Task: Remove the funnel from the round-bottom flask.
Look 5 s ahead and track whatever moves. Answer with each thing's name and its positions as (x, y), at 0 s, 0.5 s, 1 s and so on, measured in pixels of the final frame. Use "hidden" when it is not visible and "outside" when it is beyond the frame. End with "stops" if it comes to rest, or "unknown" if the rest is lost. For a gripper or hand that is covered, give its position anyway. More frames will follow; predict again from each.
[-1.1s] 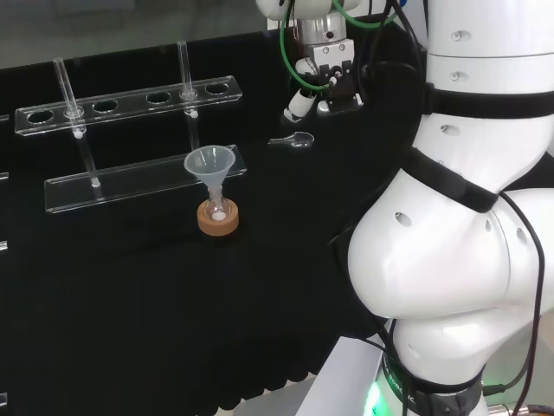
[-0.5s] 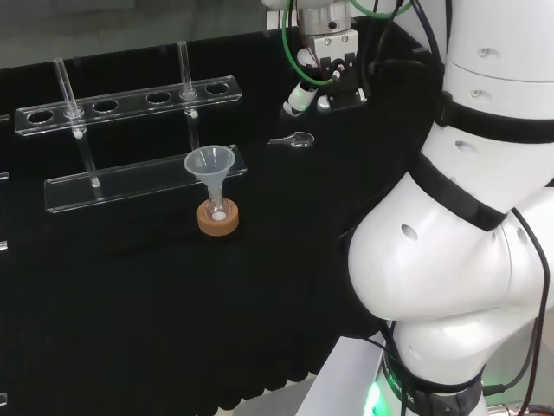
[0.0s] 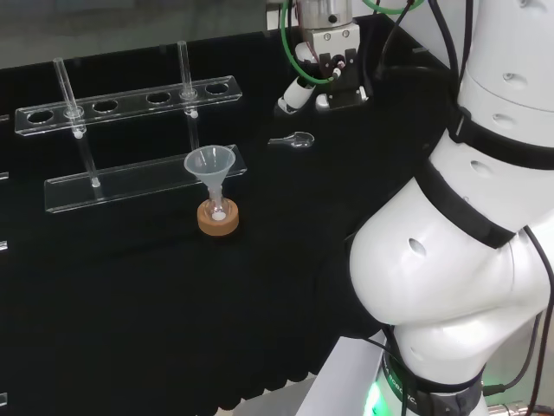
robot's hand: (289, 90) (267, 98) (236, 117) (213, 123) (196, 133) (192, 140) (193, 148) (194, 155) (195, 163) (199, 164) (206, 167)

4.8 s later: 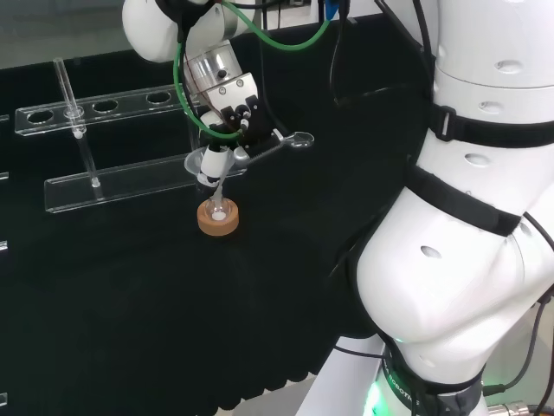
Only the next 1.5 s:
translucent plastic funnel: (211, 170) (209, 167) (207, 156) (206, 142)
robot's hand: (206, 168) (213, 166) (213, 158) (213, 149)

